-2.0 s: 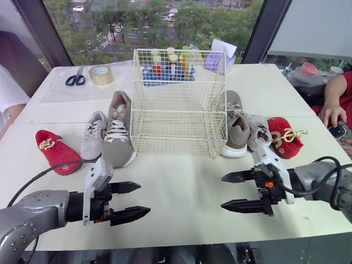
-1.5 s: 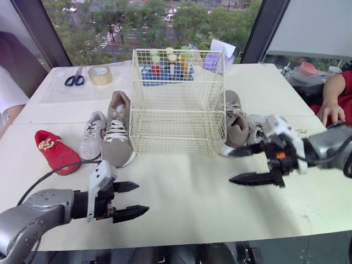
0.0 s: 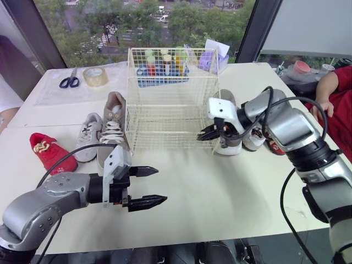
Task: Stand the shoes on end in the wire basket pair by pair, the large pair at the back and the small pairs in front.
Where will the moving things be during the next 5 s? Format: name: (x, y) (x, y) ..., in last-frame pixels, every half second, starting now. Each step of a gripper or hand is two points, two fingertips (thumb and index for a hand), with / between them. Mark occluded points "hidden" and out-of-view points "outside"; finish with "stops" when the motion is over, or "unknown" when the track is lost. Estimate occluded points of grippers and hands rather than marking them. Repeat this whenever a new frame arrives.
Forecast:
large grey sneaker: (228, 123) (229, 123) (229, 124) (227, 123) (227, 123) (253, 93) (230, 27) (198, 15) (166, 18) (138, 16) (135, 14)
small red shoe: (277, 135) (278, 136) (278, 136) (276, 135) (276, 135) (282, 133) stops
left gripper: (158, 171)/(167, 198) (159, 165)/(169, 189) (160, 160)/(171, 182) (162, 164)/(176, 184) (163, 164)/(177, 184) (158, 146)/(167, 163) (107, 37)/(112, 44) (98, 11)/(100, 18) (101, 10)/(101, 20) (100, 13)/(102, 22) (107, 22)/(111, 29)
right gripper: (200, 131)/(197, 139) (215, 100)/(207, 117) (228, 82)/(216, 103) (238, 117)/(224, 120) (235, 125)/(227, 128) (259, 105)/(251, 114) (264, 20)/(248, 28) (269, 0)/(241, 19) (274, 0)/(235, 34) (256, 8)/(229, 37) (212, 16)/(214, 24)
human hand on the right: (316, 119)/(322, 120) outside outside (334, 97)/(339, 104) outside outside outside outside outside outside outside

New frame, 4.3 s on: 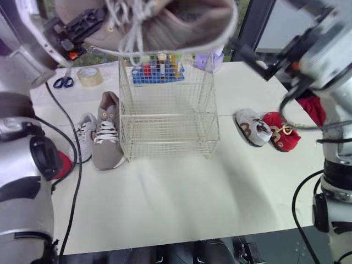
large grey sneaker: (147, 20) (124, 10) (151, 21) (169, 29) (176, 22) (202, 31) (188, 52) (185, 65) (190, 65) (195, 65) (195, 65)
left gripper: (103, 10)/(101, 22) (96, 16)/(102, 23) (123, 31)/(124, 38) (137, 43)/(137, 51) (153, 87)/(152, 92) (133, 128)/(150, 146) (131, 128)/(150, 145) (119, 119)/(140, 132) (99, 101)/(114, 107) (103, 102)/(106, 105) (113, 107)/(116, 113)
right gripper: (278, 0)/(231, 43) (223, 21)/(225, 29) (195, 8)/(198, 18) (193, 8)/(198, 16) (206, 0)/(212, 2) (209, 25)/(225, 19) (193, 56)/(206, 38) (214, 58)/(227, 34) (228, 89)/(235, 60) (207, 142)/(205, 108) (207, 140)/(212, 107)

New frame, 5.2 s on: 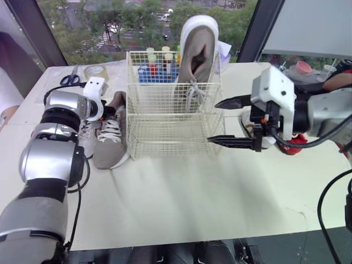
large grey sneaker: (196, 65) (198, 64) (200, 64) (202, 65) (204, 65) (205, 65) (203, 67) (199, 68) (197, 68) stops
large grey sneaker: (112, 131) (87, 67) (121, 15) (152, 28) (152, 56) (154, 64) (153, 66) (150, 67) (148, 67) (147, 67) (145, 67)
small white shoe: (259, 129) (261, 130) (261, 130) (262, 131) (262, 131) (262, 131) (261, 131) (259, 130) (257, 129) (269, 88) (248, 61)
left gripper: (117, 109)/(120, 116) (69, 44)/(80, 46) outside (131, 12)/(135, 9) (133, 43)/(139, 43) (127, 76)/(146, 79) (142, 126)/(155, 137) (157, 144)/(169, 158) (160, 142)/(172, 157) (142, 104)/(153, 111) (140, 66)/(150, 70)
right gripper: (207, 139)/(215, 106) (213, 119)/(224, 89) (224, 95)/(240, 69) (233, 84)/(253, 59) (233, 90)/(252, 65) (237, 89)/(260, 71) (254, 114)/(279, 105) (254, 129)/(272, 124) (252, 135)/(264, 131) (267, 100)/(278, 97) (246, 77)/(258, 67)

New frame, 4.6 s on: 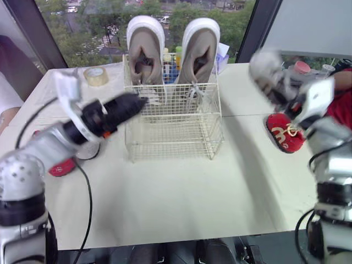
small white shoe: (273, 78) (242, 57) (211, 35) (178, 15) (155, 2) (180, 12) (181, 20) (206, 31) (205, 82) (200, 103) (200, 106)
left gripper: (137, 95)/(149, 100) (141, 59)/(151, 63) (144, 22)/(153, 26) (132, 0)/(140, 3) (111, 1)/(118, 3) (146, 10)/(146, 20) (153, 29)/(151, 38) (147, 104)/(160, 115) (144, 132)/(162, 145) (139, 131)/(158, 144) (94, 101)/(101, 105)
right gripper: (271, 91)/(282, 88) (240, 74)/(253, 62) (208, 57)/(224, 35) (206, 32)/(217, 13) (237, 0)/(234, 0) (226, 0)/(221, 0) (222, 0)/(220, 1) (234, 0)/(236, 7) (215, 66)/(220, 56) (204, 93)/(210, 69) (225, 82)/(228, 52)

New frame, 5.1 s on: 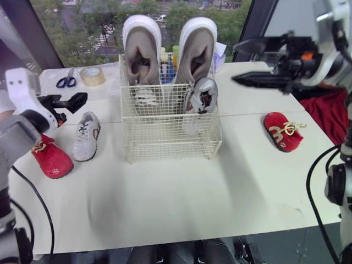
large grey sneaker: (194, 67) (196, 66) (197, 66) (199, 65) (201, 65) (202, 66) stops
large grey sneaker: (144, 67) (146, 65) (147, 65) (148, 63) (149, 63) (151, 64) (153, 64) stops
small white shoe: (201, 106) (203, 106) (205, 106) (206, 105) (207, 106) stops
small white shoe: (86, 137) (87, 136) (87, 135) (89, 116) (93, 72) (131, 79) (144, 84) (158, 88) (158, 98) (157, 104) (155, 105)
small red shoe: (283, 132) (285, 133) (287, 134) (287, 134) (288, 135) stops
left gripper: (84, 94)/(87, 96) (103, 100)/(108, 104) (91, 118)/(113, 123) (94, 101)/(106, 104) (88, 51)/(97, 49) (123, 65)/(138, 59) (139, 73)/(155, 67) (156, 80)/(172, 75) (155, 95)/(171, 108) (151, 114)/(167, 137) (170, 149)/(183, 176)
right gripper: (231, 78)/(233, 48) (227, 132)/(222, 98) (229, 141)/(228, 107) (227, 138)/(227, 106) (226, 128)/(229, 100) (222, 121)/(227, 100) (225, 124)/(231, 103) (228, 127)/(236, 107) (229, 131)/(237, 113) (237, 134)/(249, 120) (272, 136)/(293, 131)

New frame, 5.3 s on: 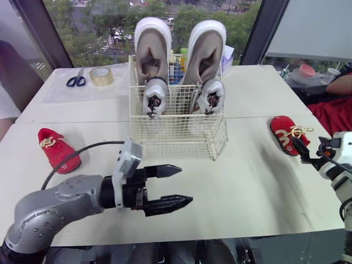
large grey sneaker: (202, 68) (201, 68) (198, 67) (194, 67) stops
large grey sneaker: (153, 67) (152, 67) (149, 67) (145, 67) stops
small white shoe: (207, 107) (207, 107) (204, 106) (201, 106) stops
small white shoe: (155, 106) (154, 106) (151, 106) (147, 107) stops
small red shoe: (289, 135) (288, 135) (292, 121) (337, 3) (282, 8) (227, 12) (188, 14) (174, 9) (164, 7) (172, 13) (179, 18)
left gripper: (182, 169)/(193, 199) (183, 172)/(195, 201) (161, 145)/(174, 168) (110, 34)/(118, 42) (129, 22)/(131, 31) (148, 11)/(145, 20) (155, 4)/(150, 13) (146, 4)/(144, 14) (139, 6)/(140, 16) (147, 16)/(145, 26) (152, 23)/(150, 33)
right gripper: (292, 137)/(319, 137) (285, 141)/(306, 141) (282, 129)/(296, 127) (326, 18)/(338, 14) (280, 33)/(297, 12) (235, 48)/(256, 10) (207, 47)/(226, 7) (207, 21)/(213, 3) (207, 0)/(203, 0) (212, 0)/(208, 2) (216, 0)/(211, 3)

